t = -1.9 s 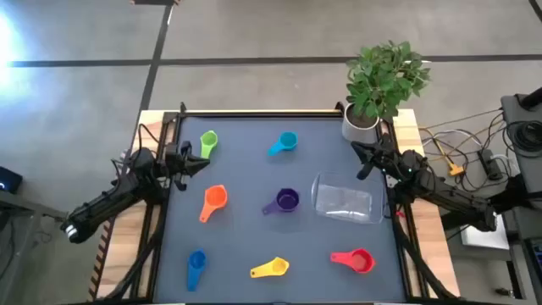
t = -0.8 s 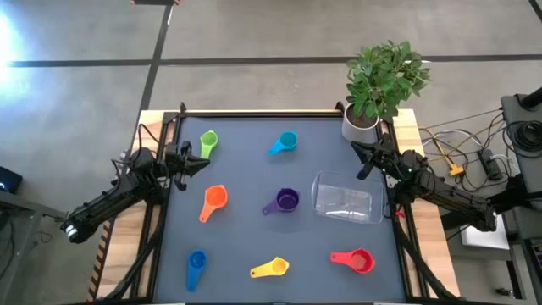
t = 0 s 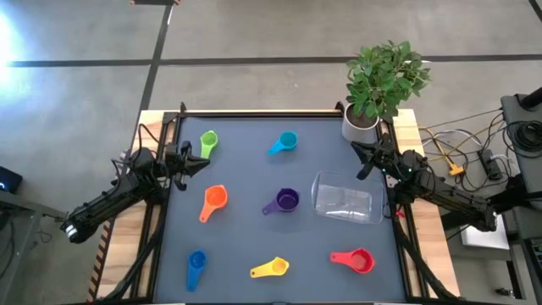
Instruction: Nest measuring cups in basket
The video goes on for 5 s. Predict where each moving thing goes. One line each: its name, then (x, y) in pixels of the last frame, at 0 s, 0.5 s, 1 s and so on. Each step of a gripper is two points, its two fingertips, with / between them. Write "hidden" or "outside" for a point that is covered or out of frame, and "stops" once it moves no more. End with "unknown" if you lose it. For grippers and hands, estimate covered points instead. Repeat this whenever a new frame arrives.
robot's left gripper: (210, 162)/(210, 162) (210, 162)/(210, 162) (210, 162)/(210, 162) (210, 162)/(210, 162) (210, 161)/(210, 161) (202, 147)/(202, 147) (199, 141)/(199, 141) (225, 153)/(225, 153) (223, 182)/(223, 182) (205, 192)/(209, 196) (198, 192)/(207, 196)

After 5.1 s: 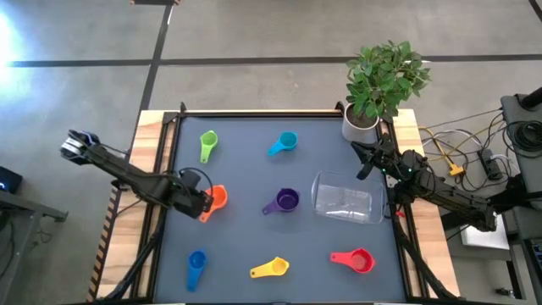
orange measuring cup: (214, 201) (211, 202) (217, 199) (249, 191) (274, 195) (283, 199) (285, 197) (284, 194) stops
robot's left gripper: (198, 193)/(207, 197) (200, 194)/(207, 198) (215, 190)/(215, 190) (248, 177)/(248, 177) (282, 186)/(282, 186) (286, 189)/(286, 189) (283, 186)/(283, 186) (279, 183)/(280, 184) (287, 181)/(291, 186) (256, 174)/(260, 180) (236, 182)/(236, 185)

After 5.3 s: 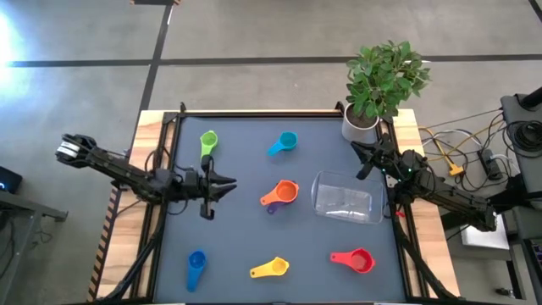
robot's left gripper: (237, 182)/(237, 185) (248, 169)/(248, 172) (264, 171)/(264, 174) (245, 163)/(245, 166) (233, 165)/(233, 168) (235, 168)/(236, 170) (231, 162)/(232, 165) (233, 163)/(234, 166) (236, 167)/(236, 169) (237, 169)/(237, 171) (238, 172)/(238, 175)
robot's right gripper: (350, 144)/(351, 144) (350, 144)/(351, 143) (352, 140)/(352, 140) (357, 143)/(357, 142) (348, 145)/(348, 145) (319, 171)/(319, 170) (328, 207)/(328, 206) (341, 239)/(341, 238) (347, 248)/(347, 246) (358, 255)/(358, 245) (361, 255)/(362, 245)

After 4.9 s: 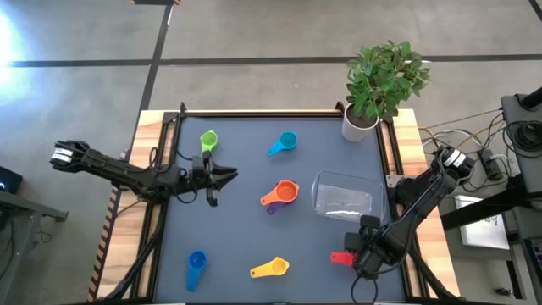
red measuring cup: (356, 260) (355, 261) (356, 263) (351, 262) (320, 244) (292, 203) (286, 199) (282, 196) stops
robot's left gripper: (237, 171)/(238, 173) (238, 173)/(238, 176) (238, 173)/(238, 176) (238, 174)/(238, 176) (238, 174)/(238, 176) (238, 175)/(239, 178) (239, 177)/(239, 180) (239, 178)/(239, 181) (241, 180)/(241, 182) (248, 183)/(249, 185) (280, 190)/(281, 193)
robot's right gripper: (360, 256)/(361, 246) (363, 256)/(365, 246) (362, 257)/(363, 252) (361, 256)/(361, 256) (321, 233)/(321, 233) (295, 184)/(295, 184) (286, 179)/(286, 179) (283, 183)/(282, 180) (288, 180)/(287, 175) (292, 210)/(291, 206) (320, 226)/(320, 226)

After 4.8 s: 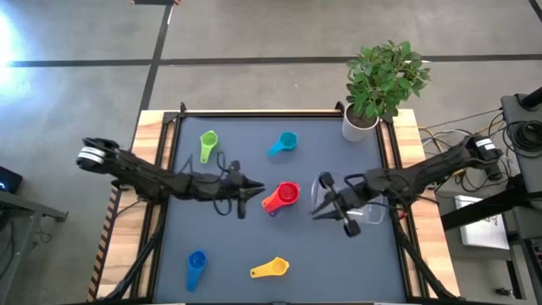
robot's left gripper: (266, 186)/(266, 189) (290, 187)/(291, 189) (291, 182)/(292, 184) (290, 179)/(291, 182) (289, 178)/(290, 181) (282, 165)/(283, 168) (267, 144)/(271, 148) (267, 140)/(274, 149) (271, 143)/(278, 153) (271, 142)/(278, 150) (271, 146)/(273, 150)
robot's right gripper: (312, 218)/(311, 216) (320, 223)/(320, 223) stops

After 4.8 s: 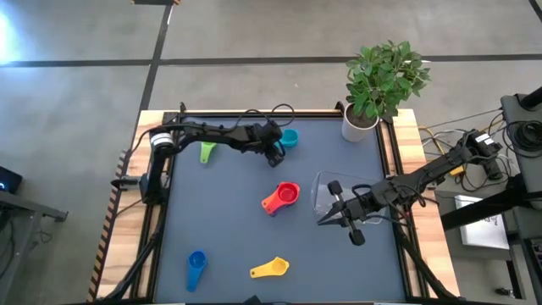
teal measuring cup: (285, 140) (282, 160) (278, 179) (278, 188) (284, 190) stops
robot's left gripper: (272, 145)/(275, 149) (265, 149)/(268, 153) (260, 189)/(263, 194) (261, 194)/(265, 199) (268, 195)/(272, 201) (263, 196)/(268, 204) (239, 219)/(241, 229) (197, 219)/(202, 225) (191, 240)/(195, 245) (188, 212)/(191, 216) (201, 166)/(202, 168)

